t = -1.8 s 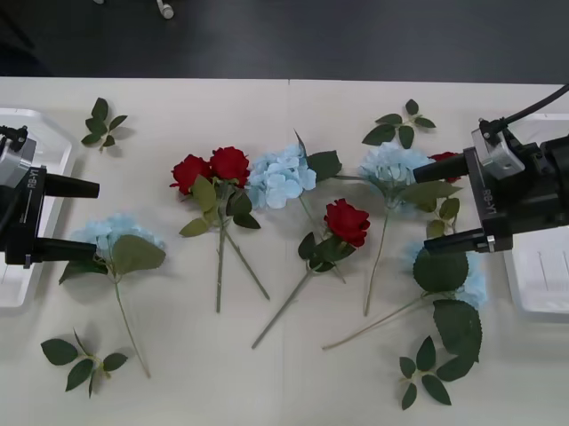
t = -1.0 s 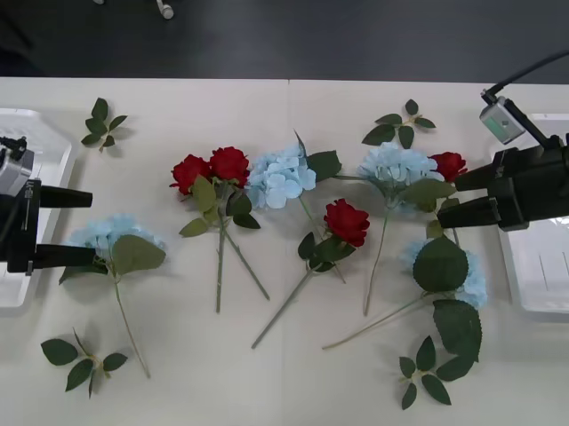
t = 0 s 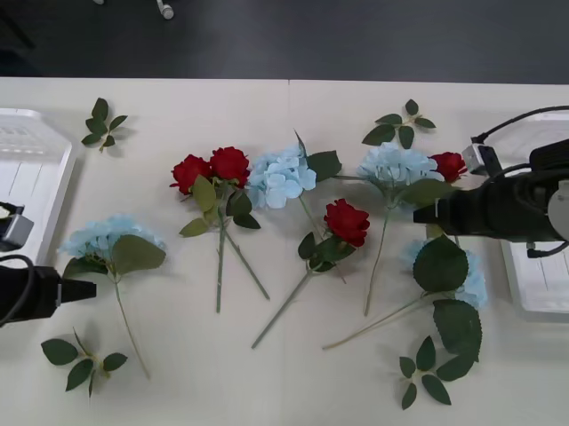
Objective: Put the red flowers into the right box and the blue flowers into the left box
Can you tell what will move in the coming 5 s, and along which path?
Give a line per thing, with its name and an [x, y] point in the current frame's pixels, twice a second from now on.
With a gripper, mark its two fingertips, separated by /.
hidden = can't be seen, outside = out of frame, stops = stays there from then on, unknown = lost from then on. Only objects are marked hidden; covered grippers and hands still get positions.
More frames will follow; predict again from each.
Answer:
blue hydrangea: [116, 259] [116, 259] [116, 259] [116, 259] [99, 249] [54, 219] [5, 185] hidden hidden [4, 179] hidden
red rose: [446, 199] [446, 199] [446, 199] [446, 199] [446, 199] [449, 199] [463, 193] [494, 168] [537, 151] [563, 165] [555, 175]
blue hydrangea: [442, 295] [442, 295] [442, 295] [442, 295] [442, 295] [437, 295] [429, 295] stops
robot's left gripper: [93, 291]/[50, 298] [127, 283]/[80, 297] [147, 292]/[102, 305] [139, 299]/[112, 307] [125, 299]/[125, 299] [64, 269]/[63, 269] outside outside outside outside [76, 203]/[23, 202]
robot's right gripper: [419, 218]/[462, 223] [417, 207]/[461, 216] [435, 224]/[481, 233] [431, 232]/[476, 242] [420, 237]/[464, 246] [439, 239]/[449, 240] [464, 231]/[465, 231] [504, 219]/[505, 219] outside outside outside

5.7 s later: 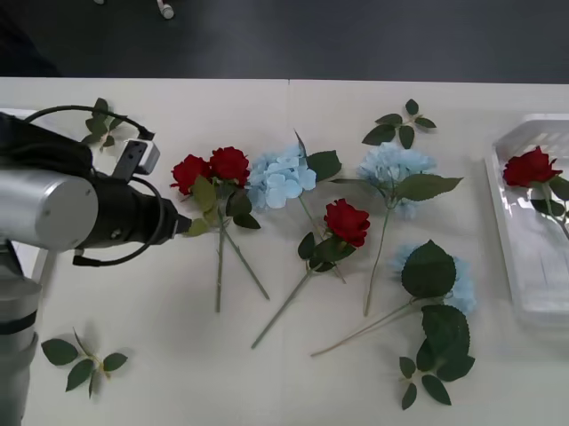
red rose: [229, 203] [229, 203] [229, 204] [229, 204] [232, 198] [230, 188] [209, 186] [214, 196] [222, 202] [222, 202] [227, 197]
red rose: [208, 208] [208, 208] [208, 208] [209, 208] [210, 205] [204, 200] [186, 202] [179, 217] [179, 226] stops
blue hydrangea: [293, 183] [293, 183] [293, 183] [293, 183] [298, 182] [305, 182] stops
robot's left gripper: [184, 225]/[134, 215] [220, 215]/[175, 205] [234, 218]/[192, 206] [230, 222]/[204, 213] [224, 220]/[223, 220] [216, 187]/[215, 187] [189, 197]/[188, 197] [196, 198]/[160, 191] [206, 222]/[163, 208] [229, 241]/[188, 224] [241, 238]/[202, 222]
robot's right gripper: outside [557, 190]/outside [502, 193]/[548, 191] [424, 239]/[469, 227] [398, 293]/[442, 285] [394, 311]/[438, 307] [385, 278]/[429, 272] [411, 232]/[454, 210] [375, 253]/[411, 228] [328, 282]/[361, 244] [316, 303]/[345, 261]

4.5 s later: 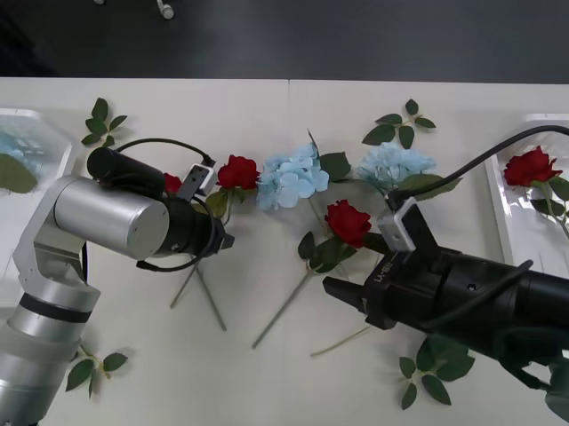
red rose: [222, 202] [227, 197] [232, 191] [237, 185] [245, 156] [245, 144] [239, 142] [235, 140] [235, 140] [240, 139] [255, 135]
robot's left gripper: [229, 241]/[188, 224] [241, 238]/[202, 222] [227, 235]/[224, 234] [236, 216]/[236, 216] [231, 195]/[231, 195] [238, 201]/[238, 200] [233, 210]/[233, 209] [239, 214]/[239, 213] [239, 214]/[239, 213] [239, 214]/[239, 213] [236, 231]/[238, 191]
robot's right gripper: [328, 282]/[361, 244] [316, 303]/[345, 261] [311, 287]/[341, 247] [310, 287]/[340, 247] [307, 282]/[337, 241] [285, 275]/[318, 236] [238, 303]/[269, 259] [225, 292]/[257, 246] [193, 278]/[225, 236] [208, 257]/[209, 256] [207, 258]/[207, 257]

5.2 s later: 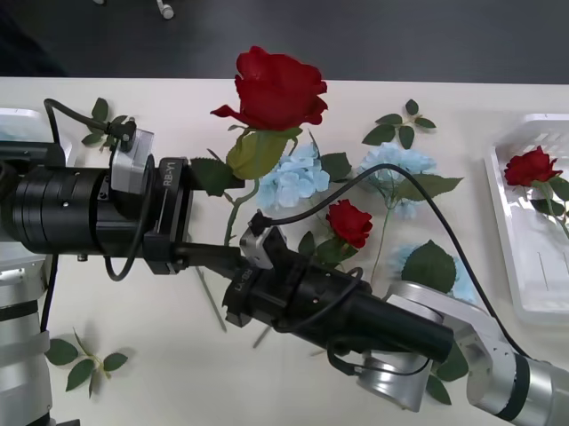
red rose: [260, 134] [378, 107] [479, 84] [516, 78] [557, 75] hidden hidden hidden [565, 183] stops
robot's left gripper: [238, 250]/[242, 184] [244, 254]/[247, 183] [221, 218]/[204, 165] [192, 219]/[159, 196] [190, 247]/[146, 247] [188, 242]/[139, 260] [192, 241]/[145, 260] [199, 238]/[154, 259] [209, 231]/[167, 252] [207, 242]/[176, 256] [195, 247]/[195, 247]
robot's right gripper: [209, 257]/[209, 256] [278, 251]/[279, 250] [371, 190]/[372, 189] [436, 173]/[437, 173] [546, 199]/[547, 199] outside outside outside outside [538, 252]/[566, 246] [478, 237]/[504, 229]

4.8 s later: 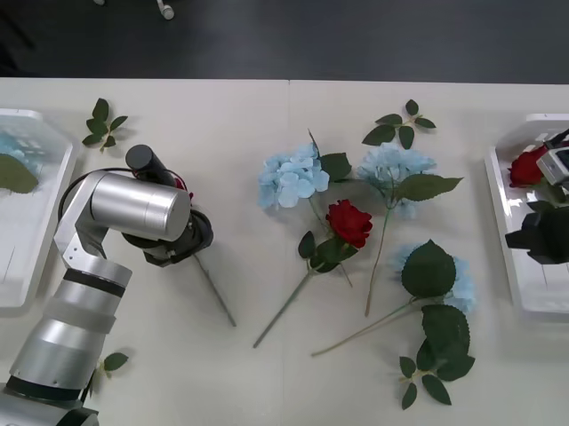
red rose: [181, 227] [188, 209] [195, 192] [210, 174] [222, 164] [222, 151] [227, 142] [231, 140] [230, 140] [227, 146] [251, 130]
robot's left gripper: [197, 246]/[188, 250] [193, 233]/[192, 233] [198, 216]/[197, 216] [236, 207]/[235, 207] [251, 213]/[251, 213] [240, 219]/[240, 218] [268, 208]/[268, 207] [268, 208]/[268, 207] [268, 208]/[268, 207] [268, 208]/[268, 207] [268, 232]/[267, 184]
robot's right gripper: [509, 240]/[536, 234] [425, 238]/[448, 226] [418, 230]/[439, 212] [380, 226]/[399, 205] [351, 231]/[370, 219] [300, 257]/[318, 241] [280, 266]/[298, 246] [257, 282]/[276, 261] [245, 269]/[264, 249] [256, 258]/[256, 257] [256, 258]/[256, 257]

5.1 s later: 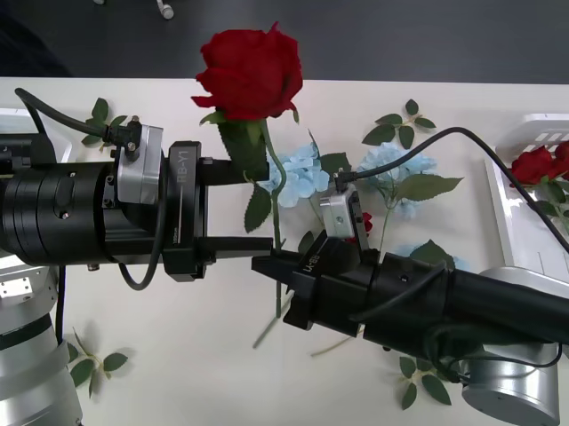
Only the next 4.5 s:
red rose: [258, 125] [290, 118] [364, 98] [443, 89] [521, 104] [567, 114] hidden [565, 185] stops
robot's left gripper: [269, 241]/[266, 176] [269, 256]/[266, 163] [262, 256]/[257, 167] [170, 251]/[168, 169] [123, 261]/[116, 187] [108, 253]/[98, 183] stops
robot's right gripper: [256, 258]/[256, 257] [283, 249]/[283, 248] [362, 222]/[363, 222] [473, 200]/[474, 199] outside outside outside outside outside [518, 259]/[546, 260]

